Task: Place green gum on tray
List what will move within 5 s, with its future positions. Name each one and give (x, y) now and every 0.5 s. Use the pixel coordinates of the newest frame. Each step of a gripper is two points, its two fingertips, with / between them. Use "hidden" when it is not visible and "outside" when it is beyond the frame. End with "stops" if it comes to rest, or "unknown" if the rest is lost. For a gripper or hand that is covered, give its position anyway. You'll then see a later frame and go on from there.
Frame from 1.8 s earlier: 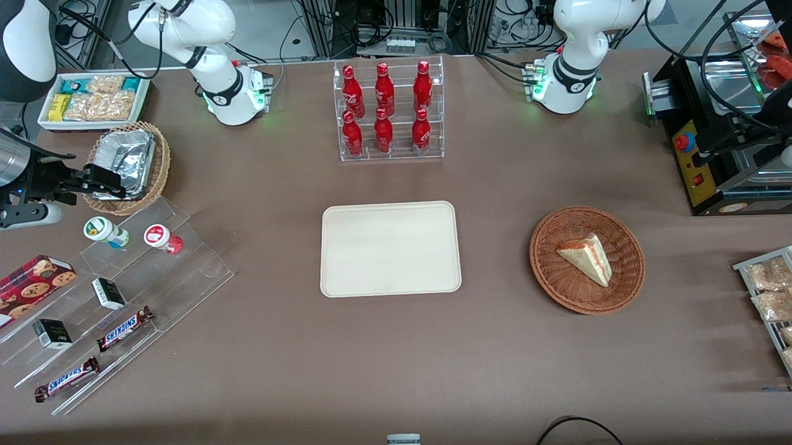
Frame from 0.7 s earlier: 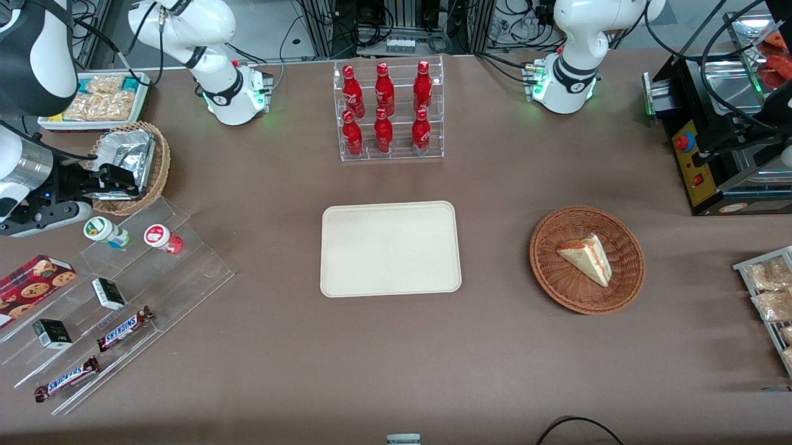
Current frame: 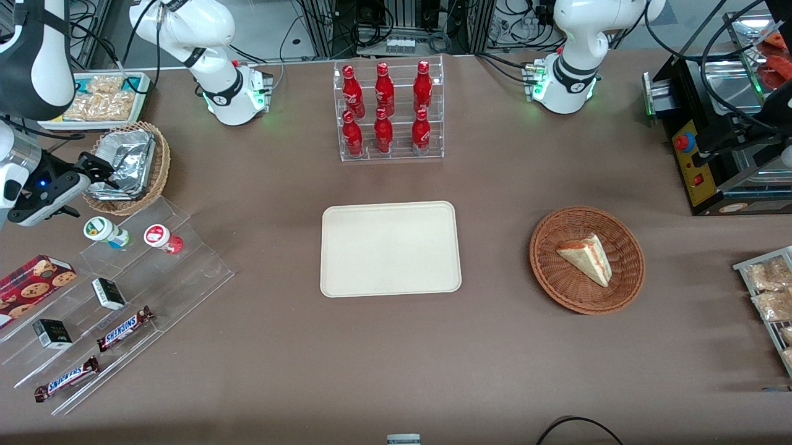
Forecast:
green gum bottle with white lid: (106, 231) (106, 231) (106, 231) (106, 231) (106, 231) (106, 231) (106, 231) (106, 231) (113, 234) (124, 237) (131, 240)
gripper: (79, 213)/(115, 188) (73, 223)/(109, 197) (72, 230)/(107, 205) (76, 239)/(110, 213) (78, 244)/(111, 218) (82, 247)/(113, 220) (81, 246)/(112, 220) (90, 242)/(110, 225) (92, 241)/(111, 225) (94, 246)/(113, 228) (137, 250)/(156, 233)

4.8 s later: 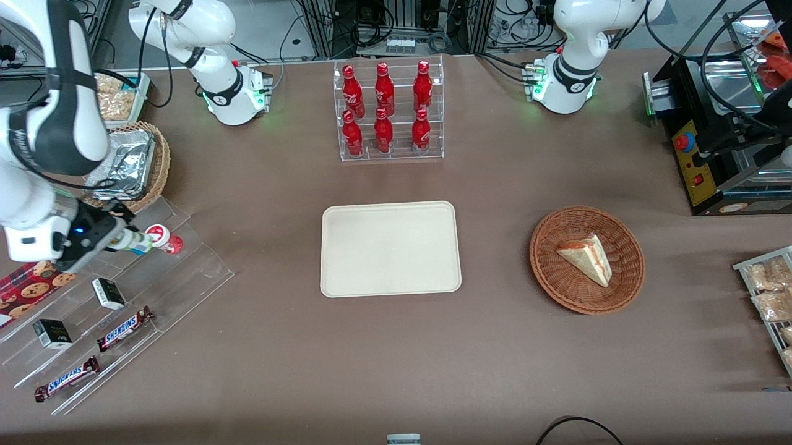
gripper: (114, 248)/(133, 230) (178, 251)/(197, 235) (239, 247)/(260, 234) (292, 241)/(313, 232) (337, 239)/(357, 233) (366, 243)/(386, 239) (378, 244)/(398, 240) (378, 243)/(398, 240) (377, 245)/(400, 242) stops

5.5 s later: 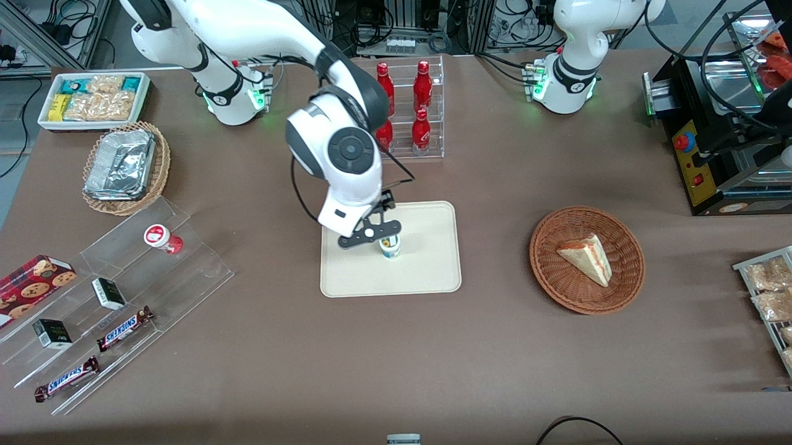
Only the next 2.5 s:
gripper: (344, 224)/(380, 214) (311, 218)/(349, 204) (271, 221)/(312, 210) (206, 231)/(248, 224) (131, 239)/(173, 231) (119, 208)/(163, 200)

